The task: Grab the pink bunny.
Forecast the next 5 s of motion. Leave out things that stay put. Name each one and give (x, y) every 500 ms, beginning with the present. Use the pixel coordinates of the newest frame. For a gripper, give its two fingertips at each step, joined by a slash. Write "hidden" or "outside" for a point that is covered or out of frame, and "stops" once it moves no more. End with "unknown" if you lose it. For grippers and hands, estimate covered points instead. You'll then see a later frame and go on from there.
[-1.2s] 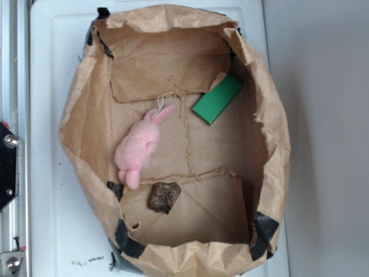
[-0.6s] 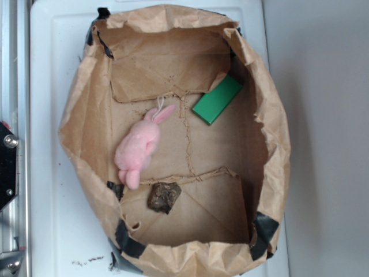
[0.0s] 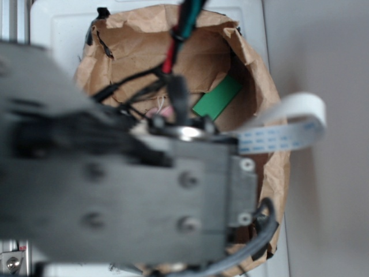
pink plush bunny: (140, 144) (140, 144) (140, 144) (140, 144) (140, 144) (140, 144) (139, 147) (124, 151) (108, 150) (109, 139) (131, 114)
brown rock: hidden (164, 197) (164, 197) (164, 197) (164, 197) (164, 197) (162, 198) (160, 202) (159, 206) stops
black robot gripper: (159, 147)/(173, 225) (172, 100)/(200, 172) (119, 97)/(148, 162) (122, 101)/(151, 168) (132, 105)/(161, 173) (141, 104)/(170, 168) (139, 102)/(169, 162) (127, 116)/(147, 156) (116, 126)/(127, 147) (120, 114)/(132, 134) (145, 90)/(157, 112)

